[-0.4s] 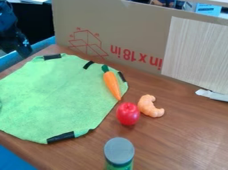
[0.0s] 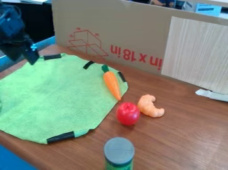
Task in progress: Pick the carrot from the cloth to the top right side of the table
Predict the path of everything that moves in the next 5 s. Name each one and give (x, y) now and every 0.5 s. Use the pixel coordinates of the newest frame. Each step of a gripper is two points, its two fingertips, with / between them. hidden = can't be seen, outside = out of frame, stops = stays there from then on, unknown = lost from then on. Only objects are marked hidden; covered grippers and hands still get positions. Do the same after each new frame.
orange toy carrot: (112, 82) (112, 82) (112, 82) (112, 82) (112, 82) (112, 82) (112, 83) (123, 79) (144, 77) (160, 83) (163, 95)
black robot gripper: (14, 60)/(32, 64) (37, 64)/(58, 64) (60, 67)/(84, 64) (80, 71)/(105, 64) (89, 78)/(114, 72) (98, 83)/(121, 78) (103, 84)/(118, 81) (114, 82)/(130, 78) (136, 78)/(152, 75) (151, 83)/(168, 81) (152, 95)/(171, 93)

